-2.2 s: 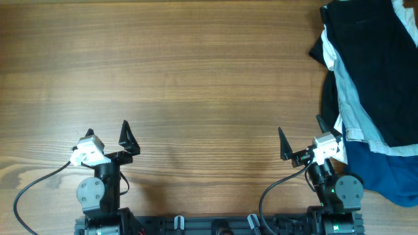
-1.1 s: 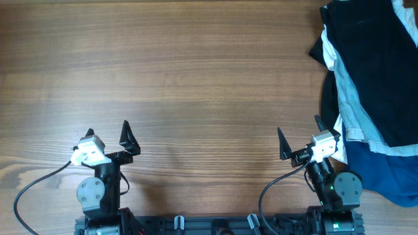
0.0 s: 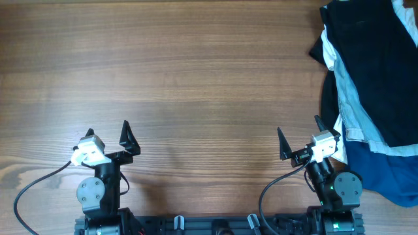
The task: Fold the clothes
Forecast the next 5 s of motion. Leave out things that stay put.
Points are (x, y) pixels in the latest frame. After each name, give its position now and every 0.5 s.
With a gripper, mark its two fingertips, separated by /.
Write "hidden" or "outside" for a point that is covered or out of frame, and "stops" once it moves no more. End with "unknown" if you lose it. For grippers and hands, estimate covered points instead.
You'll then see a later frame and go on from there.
robot's left gripper: (93, 129)/(125, 122) (93, 129)/(125, 122) (93, 129)/(125, 122) (93, 129)/(125, 122) (95, 128)/(128, 122) (101, 126)/(133, 122) (100, 116)/(131, 109) (112, 100)/(140, 91) (113, 98)/(140, 88) stops
robot's right gripper: (280, 128)/(314, 116) (280, 128)/(314, 116) (280, 128)/(314, 116) (282, 127)/(318, 115) (281, 126)/(318, 111) (279, 124)/(316, 106) (268, 89)/(299, 64) (263, 72)/(290, 49) (269, 64)/(298, 52) (276, 63)/(305, 60) (276, 63)/(305, 60)

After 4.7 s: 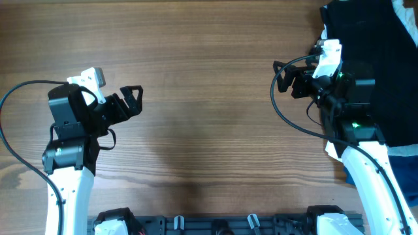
black shorts: (379, 67) (379, 67) (379, 67) (379, 67) (379, 67) (379, 67) (379, 67) (375, 66) (293, 80) (242, 90) (244, 91)
robot's left gripper: (113, 98)/(140, 88) (106, 83)/(134, 74) (111, 79)/(137, 66) (108, 67)/(135, 55) (109, 53)/(136, 42) (120, 61)/(146, 50) (121, 62)/(146, 51) (121, 62)/(146, 51) (114, 63)/(139, 51) (136, 89)/(164, 86) (157, 106)/(177, 103)
robot's right gripper: (276, 63)/(305, 60) (277, 63)/(307, 59) (284, 28)/(318, 24) (294, 21)/(332, 14) (324, 20)/(362, 17) (340, 39)/(370, 41) (341, 49)/(353, 50) (362, 35)/(362, 35) (244, 46)/(244, 46) (214, 76)/(238, 62) (232, 69)/(257, 60)

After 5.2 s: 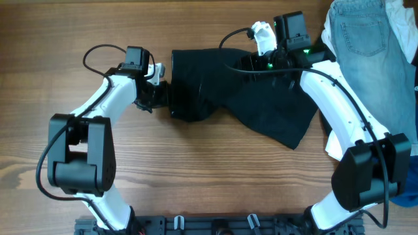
black shorts: (244, 91) (244, 91) (244, 91) (244, 91) (245, 91) (242, 90) (218, 81) (181, 67) (175, 64) (187, 70) (201, 78)
robot's left gripper: (161, 103)/(178, 100) (176, 104)/(177, 104) (173, 54)/(173, 54) (163, 91)/(185, 88) (178, 107)/(192, 106) (184, 89)/(184, 89) (178, 25)/(178, 25) outside outside (127, 2)/(127, 2) (111, 33)/(111, 33)
robot's right gripper: (233, 69)/(258, 60) (234, 68)/(259, 59) (235, 69)/(259, 60) (235, 70)/(261, 61) (236, 70)/(262, 60) (236, 69)/(262, 60) (233, 54)/(258, 43) (208, 86)/(230, 71) (221, 89)/(221, 88) (324, 38)/(324, 38) (365, 30)/(365, 30)

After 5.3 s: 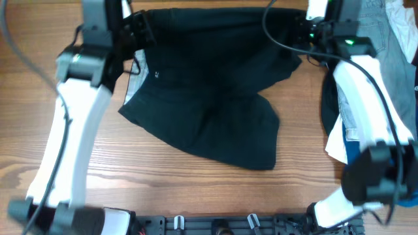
black shorts: (210, 82) (210, 78) (210, 77) (210, 77) (210, 77) (211, 77) (213, 81) (220, 92) (224, 99) stops
robot's left gripper: (144, 22)/(144, 22) (114, 24)/(143, 12) (100, 84)/(135, 75) (100, 99)/(130, 95) (110, 117)/(135, 114) (119, 111)/(133, 109) (125, 107)/(125, 107) (107, 106)/(107, 106) (160, 144)/(182, 141) (168, 178)/(188, 171) (183, 160)/(183, 160)
robot's right gripper: (298, 17)/(298, 17) (258, 15)/(284, 16) (263, 60)/(288, 62) (247, 122)/(274, 127) (248, 155)/(276, 160) (250, 148)/(269, 152) (279, 127)/(279, 128) (301, 117)/(302, 117) (284, 109)/(302, 113) (283, 104)/(302, 108) (283, 103)/(302, 107)

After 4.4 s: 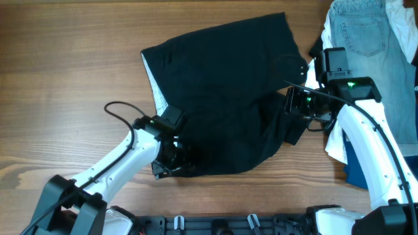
black shorts: (224, 99) (224, 98) (210, 101) (207, 102) (206, 102) (214, 92) (219, 87) (219, 88) (212, 91) (200, 97) (186, 97)
robot's left gripper: (172, 174)/(192, 168) (173, 169)/(185, 163) (130, 121)/(130, 121) (122, 111)/(122, 111) (122, 111)/(122, 111) (131, 115)/(132, 115) (165, 116)/(165, 116) (156, 126)/(157, 125) (142, 122)/(142, 122) (122, 129)/(122, 129) (110, 129)/(110, 128)
robot's right gripper: (284, 105)/(302, 109) (283, 103)/(302, 107) (283, 118)/(302, 122) (242, 164)/(261, 162) (247, 163)/(270, 169) (278, 121)/(279, 121) (279, 133)/(298, 138) (275, 149)/(291, 155) (284, 151)/(284, 151) (302, 95)/(302, 95) (243, 59)/(243, 59)

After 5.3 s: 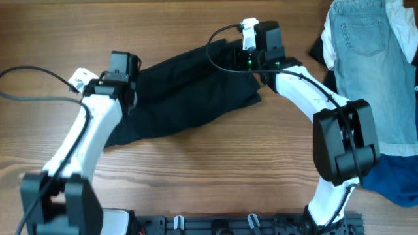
black shorts: (175, 93) (174, 95) (175, 94) (175, 93) (173, 92) (188, 90) (205, 88) (209, 87) stops
robot's left gripper: (99, 105)/(102, 101) (97, 95)/(124, 74) (146, 100)/(168, 100) (130, 69)/(157, 66) (87, 94)/(112, 76) (89, 103)/(115, 84) (109, 123)/(134, 106) (131, 121)/(155, 107) (128, 117)/(149, 105) (127, 111)/(141, 105) (134, 109)/(134, 109)
robot's right gripper: (231, 50)/(233, 49) (214, 59)/(238, 52) (218, 68)/(244, 62) (219, 68)/(244, 62) (221, 84)/(223, 83) (258, 84)/(258, 84) (251, 78)/(270, 82) (257, 65)/(281, 67) (257, 65)/(282, 67) (257, 65)/(282, 67) (258, 73)/(279, 75)

